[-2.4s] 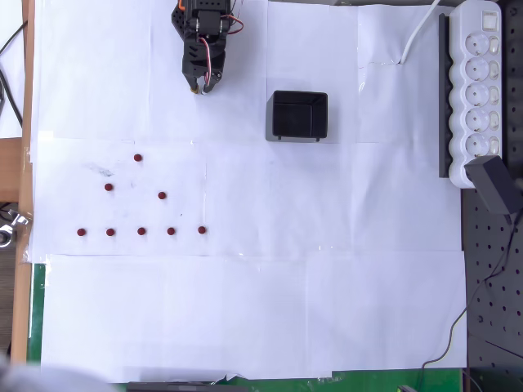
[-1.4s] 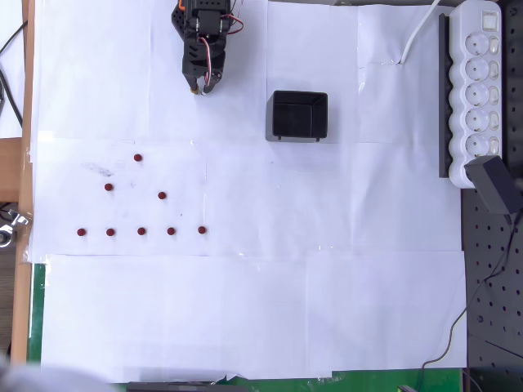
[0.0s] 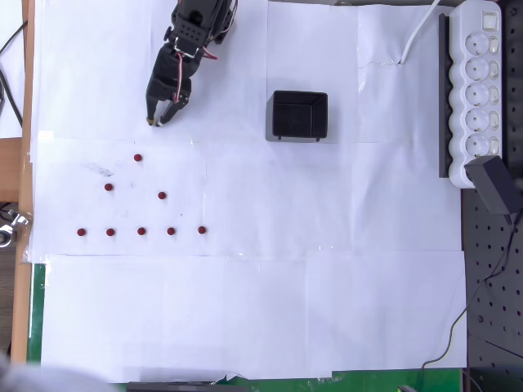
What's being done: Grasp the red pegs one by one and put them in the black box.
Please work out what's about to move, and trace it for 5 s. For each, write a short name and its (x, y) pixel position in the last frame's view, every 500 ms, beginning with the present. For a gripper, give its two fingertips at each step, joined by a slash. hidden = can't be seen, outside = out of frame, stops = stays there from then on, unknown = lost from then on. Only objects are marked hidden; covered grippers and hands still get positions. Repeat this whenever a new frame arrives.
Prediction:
red peg: (137, 158) (137, 158) (137, 158) (137, 158) (137, 158) (144, 159) (194, 151) (286, 120) (291, 127) (295, 135) (295, 135)
black robot gripper: (150, 123)/(158, 125) (151, 130)/(164, 135) (143, 140)/(164, 149) (135, 150)/(155, 160) (132, 156)/(149, 165) (139, 158)/(149, 162) (188, 149)/(200, 152) (280, 117)/(294, 117) (288, 119)/(305, 117) (297, 122)/(315, 116) (237, 126)/(259, 121)

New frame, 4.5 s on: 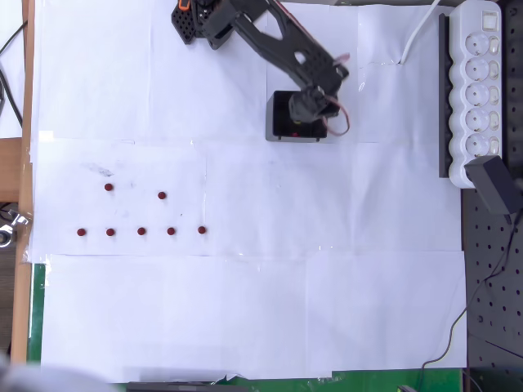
red peg: (162, 195) (162, 195) (162, 195) (162, 195) (162, 195) (162, 195) (162, 195) (162, 195) (181, 183) (229, 154) (277, 124)
black robot gripper: (297, 122)/(315, 116) (237, 126)/(259, 121) (179, 139)/(199, 138) (166, 161)/(186, 164) (156, 179)/(183, 184) (154, 189)/(180, 194) (153, 194)/(179, 199) (154, 196)/(176, 201) (174, 184)/(190, 187) (222, 154)/(237, 156) (269, 125)/(284, 124)

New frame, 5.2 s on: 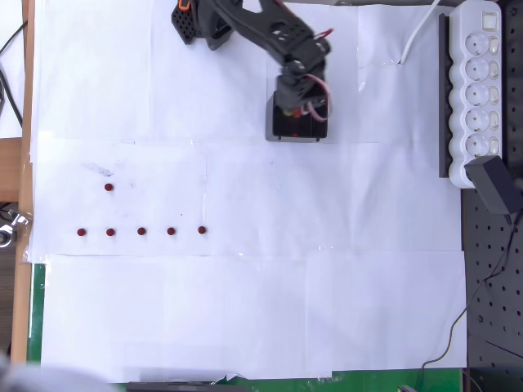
red peg: (297, 113) (304, 122) (290, 134) stops
red peg: (108, 187) (108, 187) (108, 187) (108, 187) (108, 187) (108, 187) (108, 187) (108, 187) (108, 187) (109, 188) (154, 180)
black robot gripper: (288, 113)/(303, 112) (297, 121)/(312, 119) (291, 127)/(311, 124) (241, 137)/(261, 136) (192, 146)/(211, 149) (148, 155)/(167, 160) (128, 162)/(146, 170) (113, 173)/(129, 184) (107, 180)/(123, 191) (103, 186)/(119, 197) (147, 178)/(162, 185)

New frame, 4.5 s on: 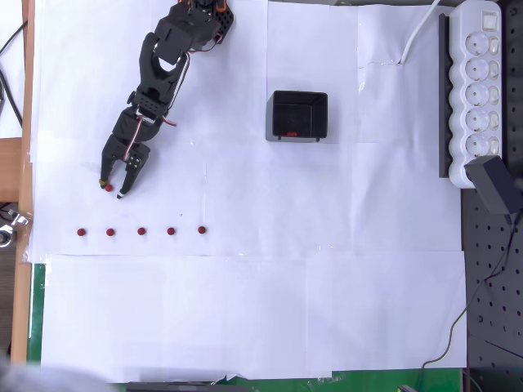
red peg: (109, 188) (154, 180) (199, 172) hidden hidden hidden hidden (283, 127) stops
black robot gripper: (103, 186)/(119, 197) (147, 178)/(162, 185) (191, 171)/(206, 174) (233, 157)/(248, 158) (273, 141)/(287, 139) (293, 131)/(310, 127) (283, 131)/(307, 125) (208, 154)/(236, 150) (191, 180)/(220, 178) (190, 205)/(219, 205) (191, 218)/(219, 218)

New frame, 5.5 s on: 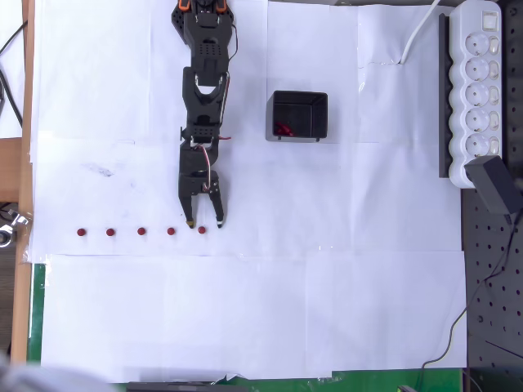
red peg: (289, 133) (289, 133) (289, 133) (289, 133) (289, 133) hidden hidden hidden (290, 118) stops
red peg: (281, 132) (281, 132) (281, 132) (281, 132) (281, 132) hidden hidden hidden (284, 118) stops
red peg: (283, 127) (283, 127) (283, 127) (283, 127) (283, 127) hidden hidden hidden (282, 110) stops
red peg: (202, 230) (202, 230) (203, 230) (228, 206) (313, 130) hidden hidden hidden (290, 109) stops
black robot gripper: (191, 227)/(220, 226) (192, 231)/(219, 231) (198, 231)/(209, 231) (222, 207)/(235, 207) (302, 131)/(318, 129) (290, 129)/(309, 126) (265, 138)/(287, 135) (221, 163)/(247, 162) (177, 189)/(208, 189) (163, 214)/(194, 217) (162, 227)/(193, 230)

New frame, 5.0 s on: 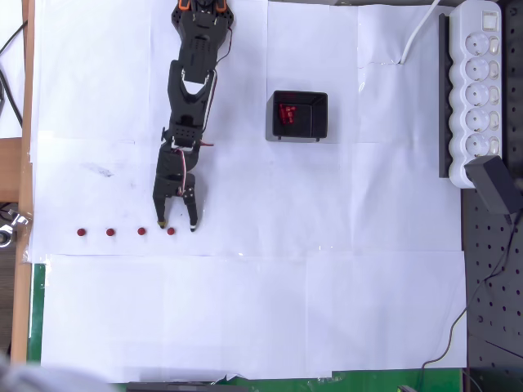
red peg: (171, 231) (171, 231) (169, 231) (168, 230) hidden hidden hidden hidden (279, 119) stops
black robot gripper: (162, 227)/(193, 230) (161, 232)/(192, 235) (161, 231)/(183, 234) (161, 230)/(173, 232) (202, 196)/(217, 196) (244, 162)/(261, 161) (285, 128)/(306, 125) (277, 136)/(304, 129) (214, 170)/(245, 168) (178, 195)/(209, 197) (141, 219)/(172, 226)

